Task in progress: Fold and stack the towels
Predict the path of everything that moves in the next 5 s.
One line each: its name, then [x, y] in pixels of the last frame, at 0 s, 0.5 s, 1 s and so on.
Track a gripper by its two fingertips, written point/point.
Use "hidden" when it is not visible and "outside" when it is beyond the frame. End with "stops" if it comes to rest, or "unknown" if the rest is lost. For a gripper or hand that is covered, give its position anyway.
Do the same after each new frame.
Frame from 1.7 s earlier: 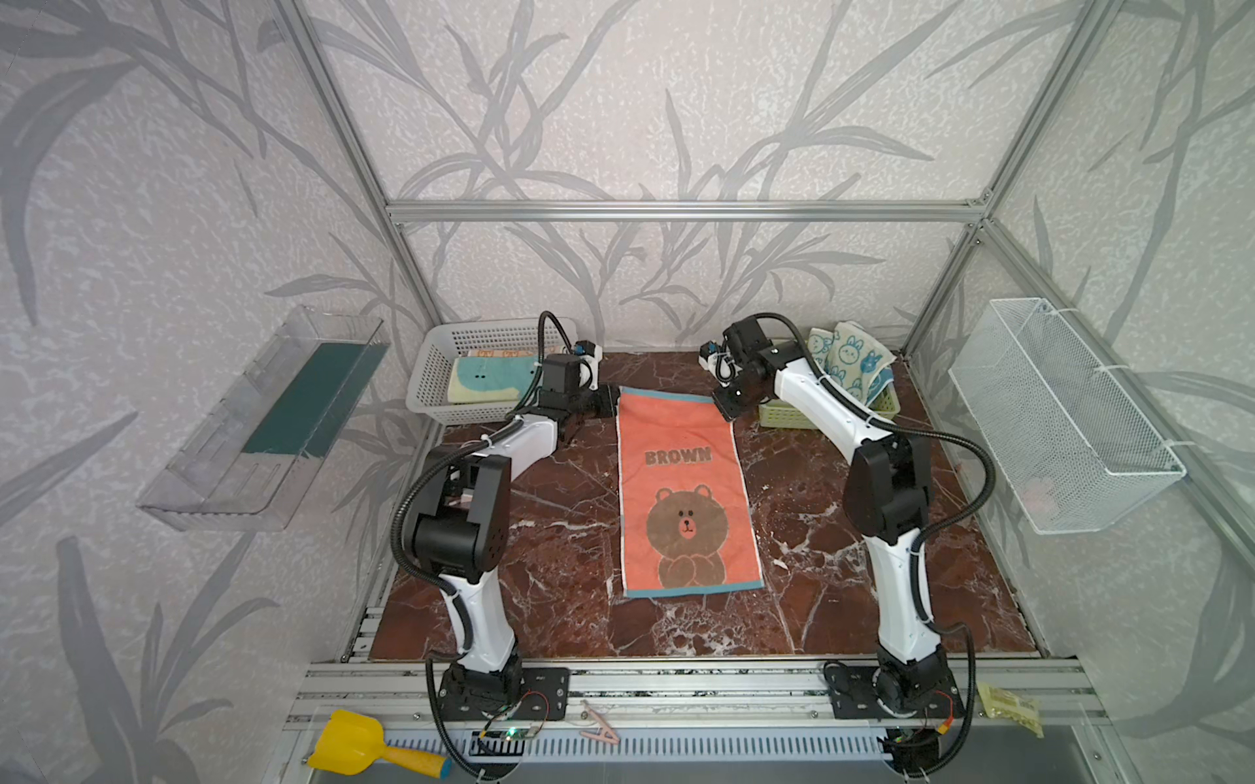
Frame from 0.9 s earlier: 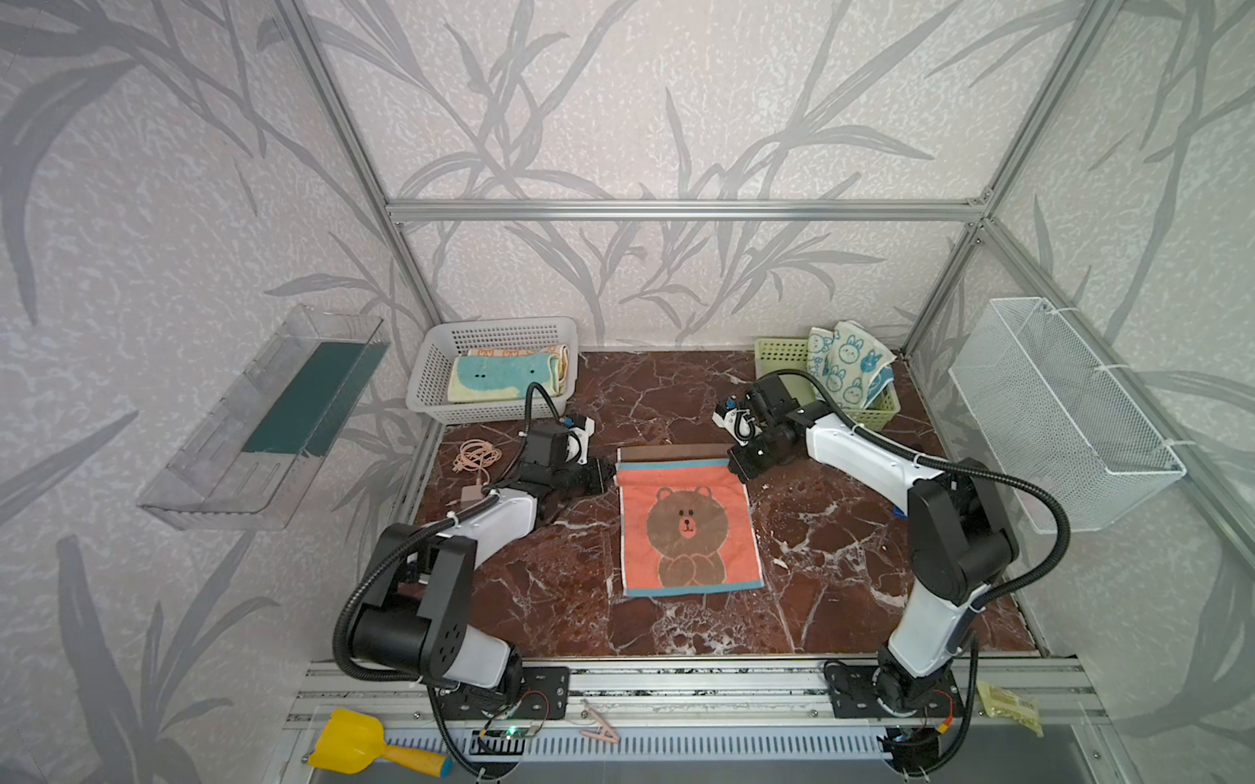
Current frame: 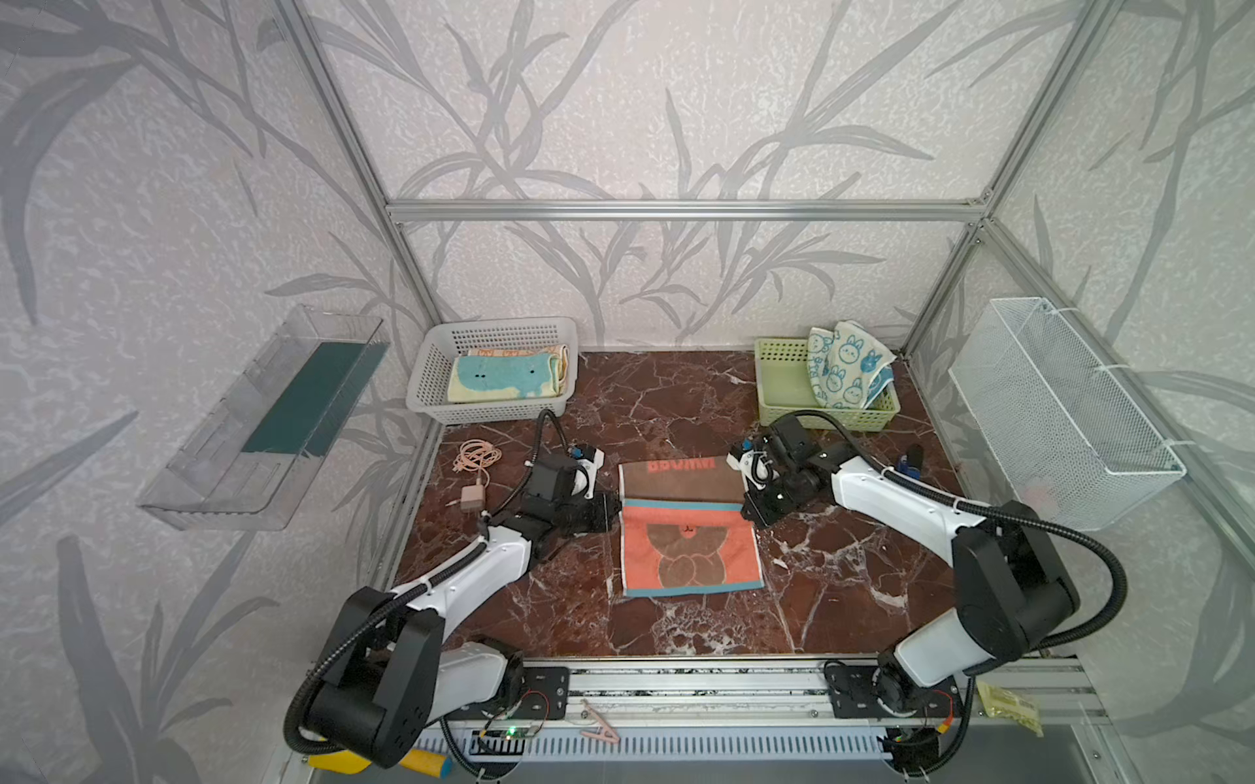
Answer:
robot's left gripper: [619, 505]/[619, 505] [619, 506]/[619, 506] [618, 534]/[618, 534] [618, 528]/[618, 528] [617, 557]/[617, 557] [616, 557]/[616, 557] [613, 571]/[613, 571] [592, 561]/[606, 558] [636, 526]/[652, 525] [648, 552]/[669, 555] [636, 602]/[657, 608]
robot's right gripper: [745, 514]/[746, 514] [746, 506]/[747, 506] [748, 538]/[749, 537] [752, 531]/[753, 530] [750, 563]/[750, 562] [750, 564]/[751, 564] [753, 571]/[754, 571] [752, 562]/[769, 555] [745, 556]/[761, 551] [738, 565]/[753, 559] [751, 600]/[766, 593]

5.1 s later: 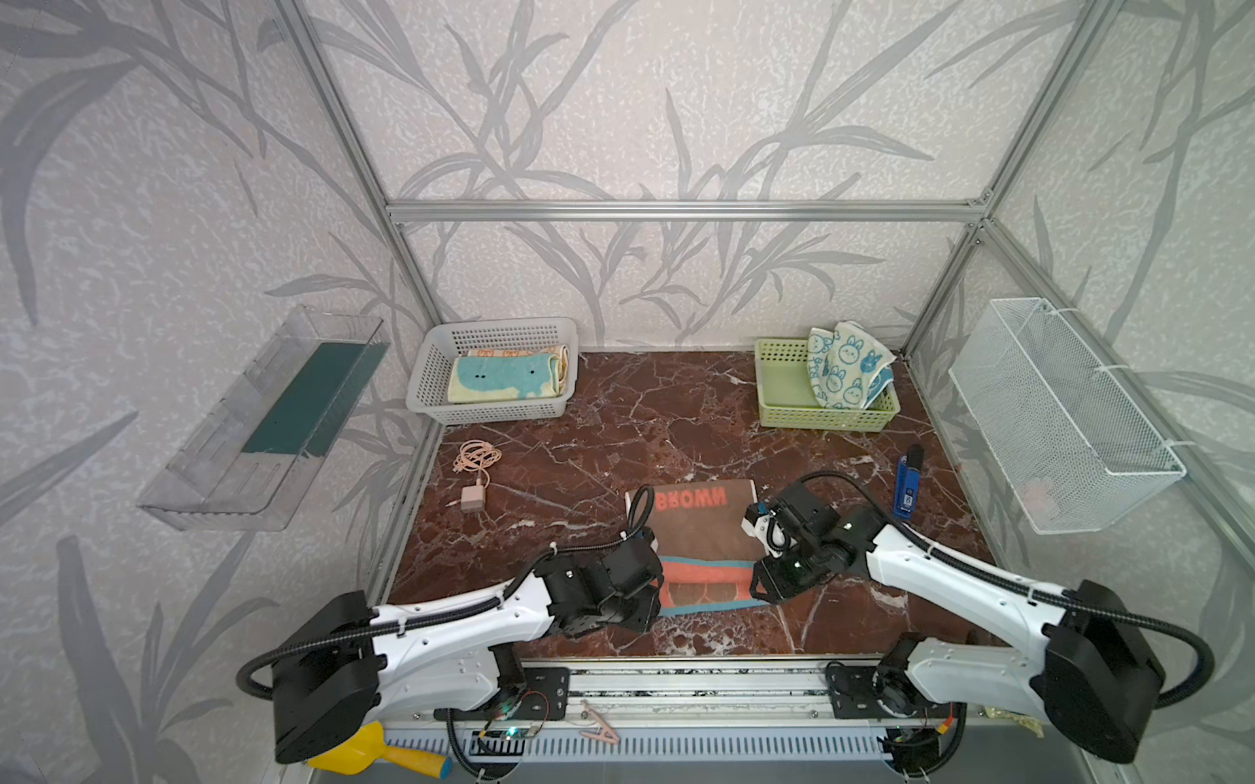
orange and brown bear towel: [698, 549] [700, 549] [700, 554] [699, 565] [700, 567] [700, 568] [702, 567] [696, 559] [685, 514] [696, 519] [686, 510]
robot's left gripper: [636, 602]/[657, 608] [660, 552]/[660, 552] [675, 562]/[690, 565] [667, 615]/[683, 621] [662, 612]/[683, 619] [597, 531]/[621, 524] [624, 522]/[643, 512] [634, 509]/[635, 509] [627, 457]/[627, 457] [629, 475]/[629, 475] [633, 459]/[633, 459]
robot's right gripper: [752, 595]/[767, 587] [731, 551]/[743, 546] [723, 572]/[735, 567] [745, 601]/[758, 597] [748, 585]/[762, 580] [732, 502]/[749, 500] [730, 502]/[748, 501] [730, 494]/[731, 494] [742, 465]/[743, 465] [764, 465]/[765, 464] [737, 454]/[738, 454]

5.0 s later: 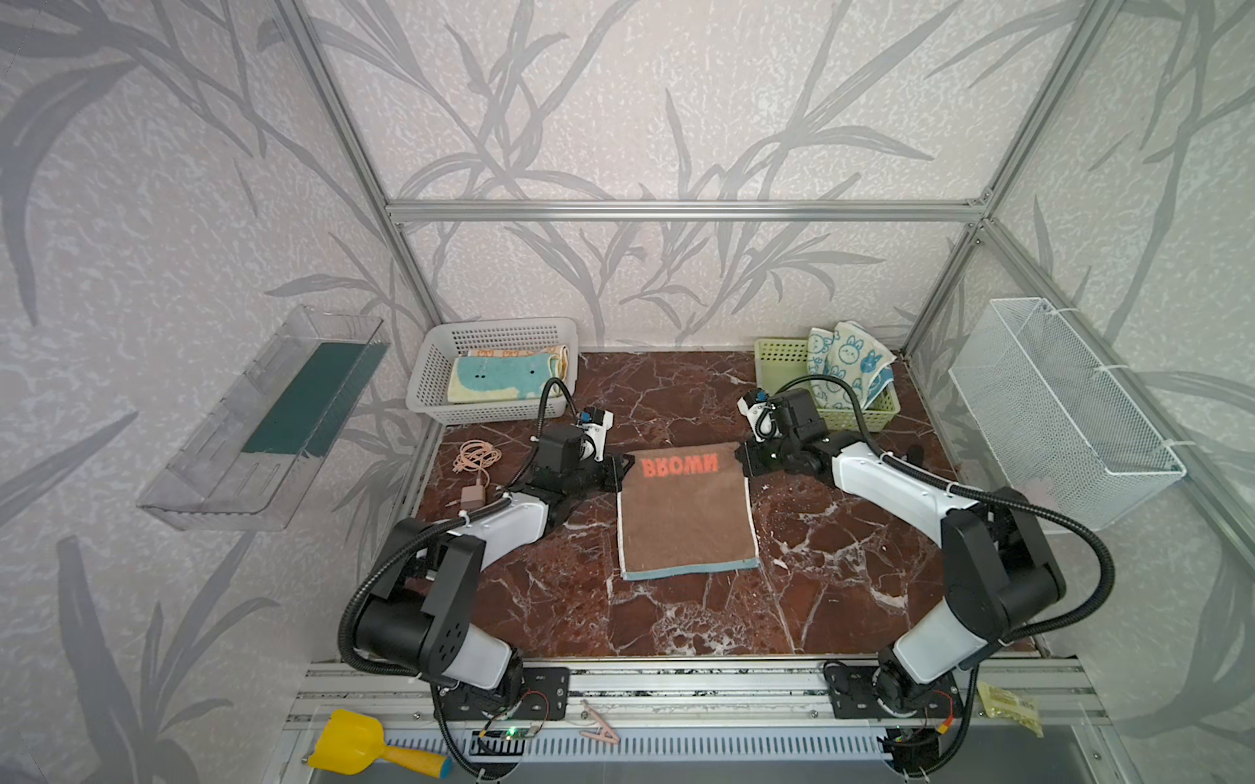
orange and brown bear towel: [686, 510] [680, 506] [680, 516] [679, 519] [678, 519] [678, 519] [673, 503] [667, 483] [638, 442] [567, 374] [544, 361]
robot's left gripper: [633, 459]/[633, 459] [628, 470]/[628, 470] [627, 494]/[627, 494] [614, 501]/[628, 505] [597, 498]/[615, 498] [601, 530]/[624, 519] [624, 534]/[636, 525] [635, 479]/[635, 479] [608, 414]/[608, 414] [525, 340]/[525, 340] [493, 348]/[493, 348]
robot's right gripper: [737, 454]/[738, 454] [737, 472]/[737, 472] [737, 497]/[738, 497] [742, 502]/[757, 497] [718, 490]/[733, 486] [724, 534]/[742, 526] [728, 534]/[742, 527] [741, 499]/[757, 492] [750, 493]/[766, 487] [735, 458]/[751, 453] [714, 447]/[729, 442]

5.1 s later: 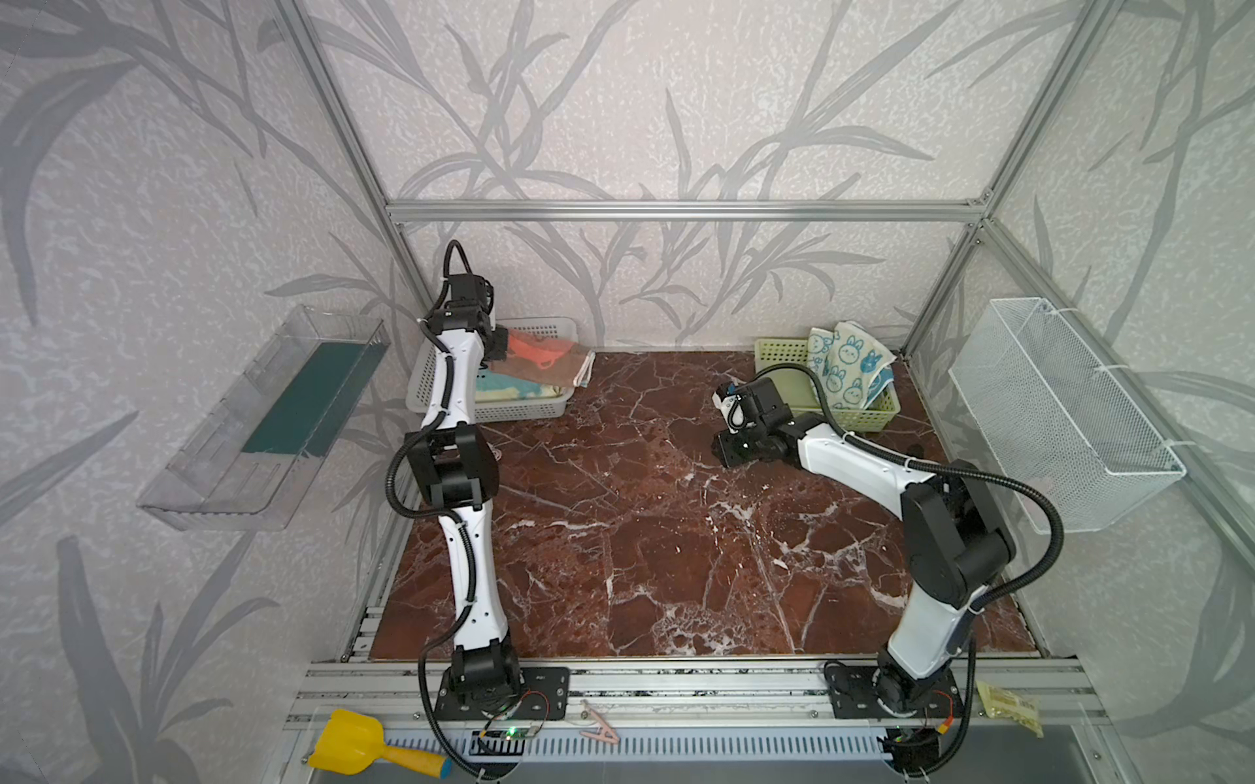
orange and brown bear towel: [541, 361] [503, 373] [495, 376] stops
blue and cream rabbit towel: [849, 367] [849, 367] [849, 367] [849, 371] [848, 378] [757, 409] [675, 469] [637, 537] [630, 551] stops
green plastic basket: [826, 386] [826, 386] [826, 386] [826, 386] [826, 386] [808, 396] [797, 401] [798, 400] [795, 395] stops
robot's left gripper: [485, 348]/[485, 348] [435, 354]/[473, 354] [479, 331]/[512, 334] [613, 364]/[640, 367] [628, 395]/[652, 395] [628, 413]/[653, 417] [596, 464]/[624, 466] [592, 528]/[616, 529] [594, 541]/[617, 541] [558, 533]/[595, 530] [534, 551]/[566, 536]
robot's right gripper: [712, 449]/[727, 445] [713, 449]/[728, 444] [744, 393]/[762, 389] [791, 363]/[812, 361] [810, 377]/[811, 377] [780, 341]/[781, 340] [717, 515]/[736, 502] [707, 482]/[725, 472] [774, 469]/[792, 461] [787, 434]/[805, 427] [682, 496]/[699, 480]

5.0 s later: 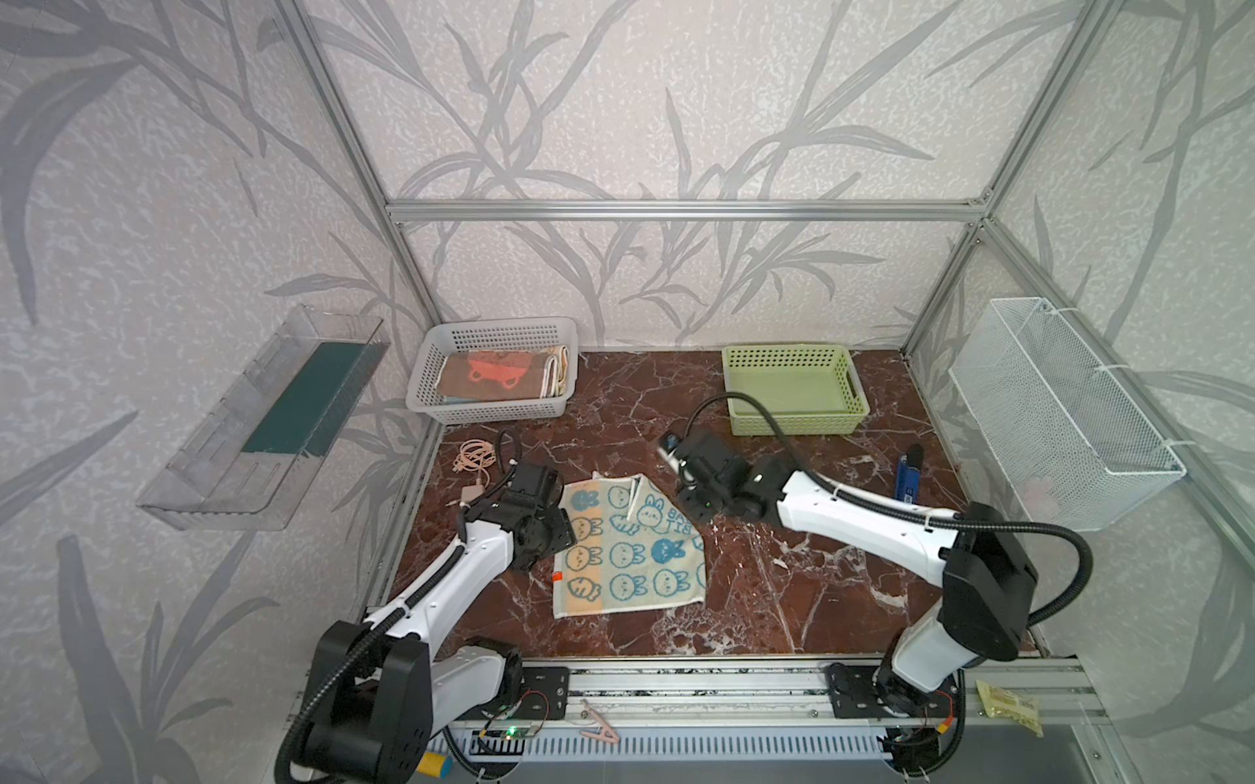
blue and cream rabbit towel: [630, 551] [644, 537] [658, 522] [663, 515] [664, 512] [663, 514] [658, 515] [658, 515] [663, 515] [649, 506] [645, 482]
robot's left gripper: [534, 551]/[566, 536] [529, 554]/[555, 532] [534, 547]/[561, 530] [542, 546]/[568, 528] [571, 533]/[598, 521] [588, 505]/[606, 500] [570, 526]/[590, 522] [561, 546]/[589, 540] [593, 521]/[593, 521] [587, 441]/[587, 441] [548, 384]/[548, 384]
robot's right gripper: [682, 496]/[699, 480] [607, 600]/[621, 580] [675, 557]/[691, 541] [639, 601]/[654, 577] [669, 593]/[671, 590] [676, 591]/[676, 590] [677, 593]/[678, 592] [676, 593]/[677, 593] [677, 590]/[678, 589] [689, 526]/[690, 525] [751, 433]/[751, 432]

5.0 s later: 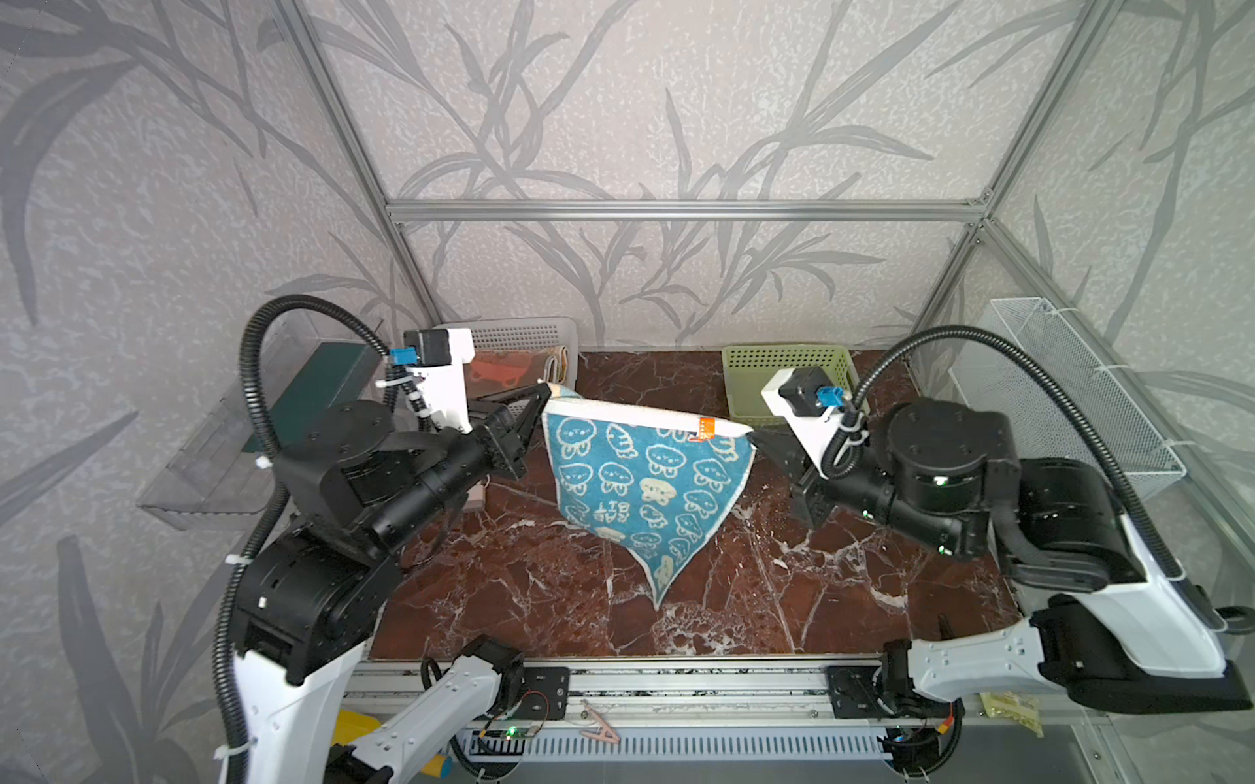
blue and cream rabbit towel: [645, 482] [642, 488] [641, 474] [637, 476] [640, 496] [646, 518] [647, 526] [649, 528] [649, 532] stops
robot's left gripper: [548, 384]/[548, 384] [570, 335]/[570, 335] [594, 364]/[594, 364] [586, 387]/[586, 387] [587, 474]/[587, 474] [586, 510]/[586, 510] [588, 476]/[588, 476] [586, 517]/[586, 517] [589, 558]/[589, 558] [588, 567]/[588, 567] [581, 557]/[581, 557]
robot's right gripper: [751, 433]/[751, 432] [768, 367]/[769, 366] [685, 368]/[686, 367] [687, 385]/[687, 384] [683, 493]/[683, 492] [696, 510]/[697, 510] [700, 464]/[701, 464] [707, 501]/[708, 501] [717, 554]/[718, 554] stops

